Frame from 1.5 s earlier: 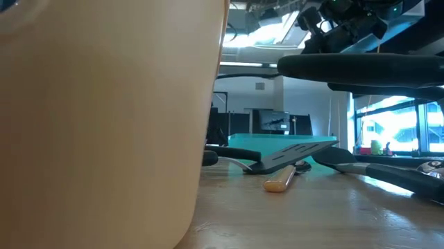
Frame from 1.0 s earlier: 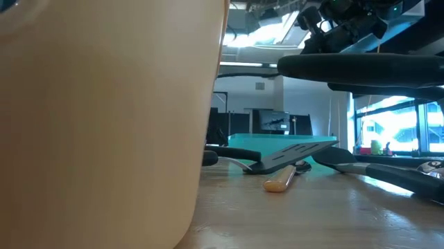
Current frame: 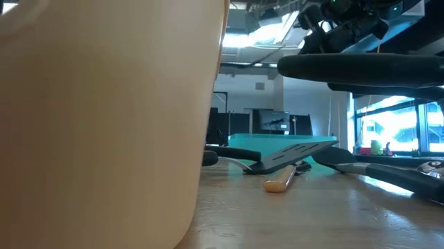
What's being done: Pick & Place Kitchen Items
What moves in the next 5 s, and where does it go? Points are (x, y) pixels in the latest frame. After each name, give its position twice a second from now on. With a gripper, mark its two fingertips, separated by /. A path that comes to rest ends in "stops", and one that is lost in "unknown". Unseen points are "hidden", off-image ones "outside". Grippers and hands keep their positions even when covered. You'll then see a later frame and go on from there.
black plastic spatula: (230, 65) (240, 76) (250, 87) (250, 113) (256, 117) (255, 130) stops
left gripper: (187, 68)/(184, 64) (197, 75)/(194, 71) (208, 83)/(205, 79) (214, 105)/(211, 101) (220, 112)/(217, 108) (220, 126)/(216, 122) (219, 130)/(213, 126) (218, 129)/(210, 127) (218, 129)/(207, 127) (218, 131)/(207, 130) (218, 134)/(208, 133)
right gripper: (284, 61)/(302, 76) (291, 43)/(308, 68) (298, 24)/(313, 60) (327, 40)/(347, 68) (333, 33)/(351, 68) (327, 35)/(346, 70) (324, 36)/(344, 71) (322, 37)/(341, 71) (320, 37)/(339, 72) (317, 55)/(334, 82) (314, 76)/(327, 95)

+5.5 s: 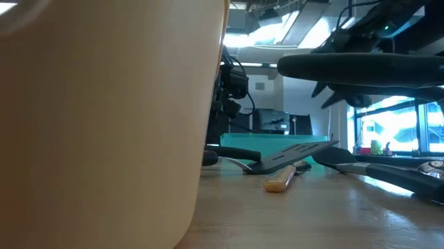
left gripper: (219, 137)/(208, 136) (219, 137)/(208, 136) (218, 138)/(208, 136) (216, 132)/(205, 130) (214, 126)/(203, 123) (220, 118)/(206, 116) (252, 89)/(225, 100) (284, 37)/(254, 57) (286, 10)/(272, 17) outside outside
right gripper: (312, 98)/(321, 109) (323, 121)/(334, 127) (316, 136)/(327, 142) (314, 136)/(325, 142) (313, 136)/(324, 142) (312, 129)/(322, 136) (309, 95)/(321, 107) (312, 51)/(328, 73) (322, 38)/(338, 67) (316, 28)/(339, 54) (308, 9)/(336, 38)

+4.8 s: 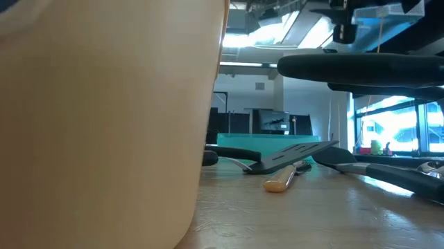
left gripper: outside outside outside outside outside outside (156, 76)/(135, 76) (164, 93)/(143, 93) (172, 111)/(151, 111) (181, 126)/(162, 126) (191, 139)/(177, 138)
right gripper: (309, 11)/(337, 40) (306, 6)/(334, 36) (306, 8)/(335, 38) (307, 10)/(336, 40) (307, 12)/(337, 42) (307, 14)/(337, 42) (309, 19)/(340, 46) stops

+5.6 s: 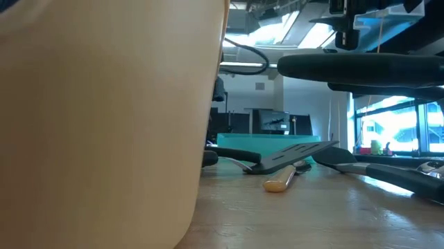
black-handled spatula with metal neck: (205, 153) (218, 134) (220, 97) hidden hidden hidden (201, 64) stops
left gripper: (203, 155)/(196, 152) (218, 146)/(213, 139) (233, 107)/(226, 107) (222, 79)/(214, 82) (195, 68)/(189, 71) (182, 68)/(177, 70) (181, 72)/(176, 75) (181, 75)/(176, 77) (179, 75)/(174, 77) (179, 75)/(174, 77) (177, 70)/(168, 75)
right gripper: (308, 21)/(340, 46) (308, 21)/(340, 46) (308, 21)/(340, 46) (301, 20)/(336, 46) (287, 11)/(317, 36) (276, 6)/(312, 34) (270, 28)/(321, 50) (256, 47)/(312, 60) (238, 54)/(290, 63) (228, 53)/(283, 67) (219, 71)/(278, 64)

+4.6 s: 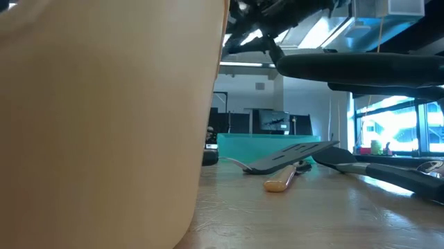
black-handled spatula with metal neck: (198, 64) (201, 61) (254, 47) (291, 55) (298, 50) (293, 51) (293, 53) (292, 54) (289, 55) (272, 61) (247, 58)
left gripper: (179, 75)/(174, 77) (177, 69)/(166, 75) (163, 45)/(142, 59) (173, 38)/(153, 55) (205, 38)/(184, 55) (244, 46)/(222, 48) (257, 54)/(241, 55) (269, 62)/(259, 61) (266, 66)/(260, 65) (251, 78)/(245, 77) (229, 83)/(224, 81)
right gripper: (226, 53)/(282, 68) (218, 76)/(277, 64) (251, 57)/(295, 55) (311, 52)/(326, 53) (321, 48)/(332, 52) (316, 50)/(326, 53) (314, 50)/(325, 54) (312, 51)/(323, 54) (310, 52)/(321, 56) (296, 53)/(314, 65) (269, 45)/(307, 58)

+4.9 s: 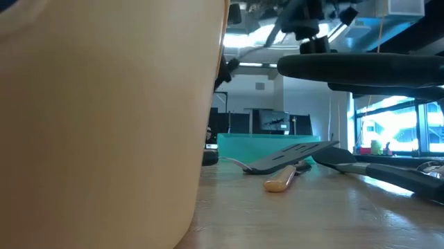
black-handled spatula with metal neck: (248, 55) (243, 71) (238, 86) (250, 99) (255, 106) (258, 123) (259, 134) (258, 136) stops
left gripper: (230, 81)/(225, 80) (226, 92)/(221, 89) (221, 103)/(217, 99) (230, 111)/(225, 108) (236, 117)/(231, 114) (239, 128)/(234, 126) (241, 136)/(237, 133) (233, 132)/(229, 129) (244, 136)/(230, 133) (233, 124)/(227, 119) (237, 97)/(230, 91)
right gripper: (267, 47)/(305, 61) (276, 34)/(314, 48) (284, 22)/(323, 34) (329, 4)/(362, 11) (341, 0)/(372, 4) stops

